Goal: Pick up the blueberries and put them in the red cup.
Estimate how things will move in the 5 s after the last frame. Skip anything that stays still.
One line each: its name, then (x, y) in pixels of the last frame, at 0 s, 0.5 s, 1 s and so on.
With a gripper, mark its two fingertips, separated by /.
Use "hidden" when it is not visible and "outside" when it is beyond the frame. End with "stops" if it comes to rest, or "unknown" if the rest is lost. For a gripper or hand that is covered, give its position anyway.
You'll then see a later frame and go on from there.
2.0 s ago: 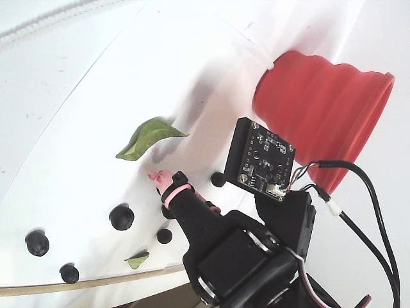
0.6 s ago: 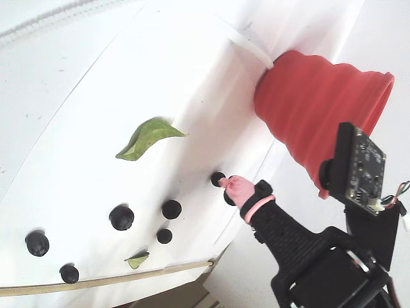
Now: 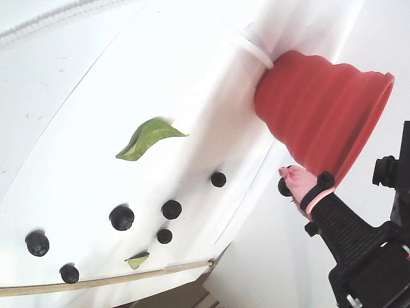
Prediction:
blueberry: (288, 187) (332, 176) (376, 170) (388, 175) hidden hidden hidden hidden hidden hidden hidden
black gripper with pink fingertips: (283, 171)/(293, 198) (331, 162)/(336, 190) (377, 156)/(377, 184) (388, 160)/(388, 187) (385, 165)/(385, 189) (376, 184)/(376, 206) (353, 216)/(353, 238) (327, 251)/(327, 271) (278, 264)/(282, 283) (279, 255)/(282, 276) (259, 251)/(264, 272)

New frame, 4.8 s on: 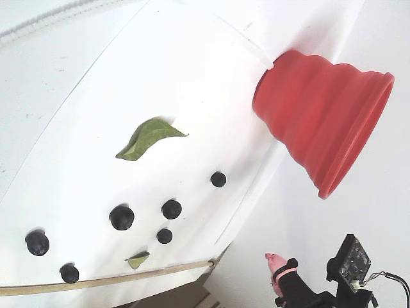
black gripper with pink fingertips: (268, 257)/(273, 277) (245, 243)/(251, 263) (240, 223)/(245, 245) (230, 206)/(236, 231) (228, 191)/(231, 218) (223, 181)/(225, 208) (219, 174)/(221, 201) (219, 172)/(220, 197) (218, 169)/(219, 193) stops

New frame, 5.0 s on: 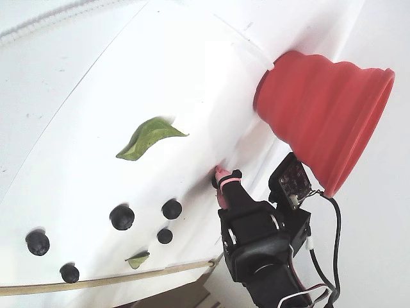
blueberry: (218, 182) (217, 184) (214, 195) (212, 206) (215, 218) (221, 231) (229, 245) (299, 207) (331, 192) (359, 177) hidden
black gripper with pink fingertips: (218, 169)/(219, 191) (215, 171)/(218, 194) (211, 182)/(216, 205) (208, 193)/(215, 215) (209, 205)/(218, 227) (215, 219)/(225, 240) (224, 232)/(234, 253) (299, 194)/(300, 221) (331, 178)/(331, 205) (359, 162)/(357, 189) (365, 157)/(362, 183)

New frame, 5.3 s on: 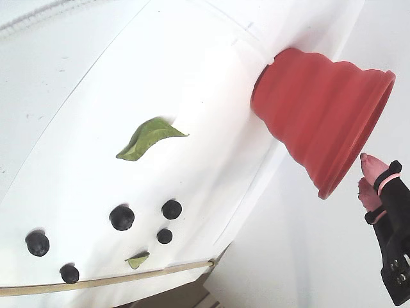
black gripper with pink fingertips: (364, 157)/(361, 182) (344, 175)/(342, 198) (299, 208)/(302, 229) (251, 235)/(260, 251) (206, 252)/(220, 262) (172, 257)/(192, 262) (146, 258)/(169, 261) (133, 245)/(157, 249) (119, 232)/(145, 237) (111, 222)/(138, 228) (108, 216)/(136, 224)

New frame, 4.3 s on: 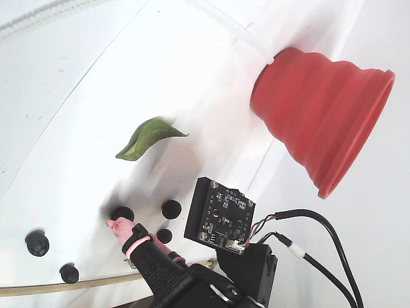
blueberry: (122, 218) (122, 218) (122, 218) (122, 218) hidden hidden hidden hidden (182, 239) (220, 226) (258, 213)
black gripper with pink fingertips: (111, 224)/(138, 230) (109, 218)/(137, 226) (107, 213)/(135, 222) (105, 210)/(133, 220) (103, 217)/(129, 224) (106, 221)/(131, 226) (122, 224)/(146, 228) (143, 228)/(167, 234) (168, 229)/(191, 237) (209, 215)/(228, 227) (250, 201)/(265, 218)

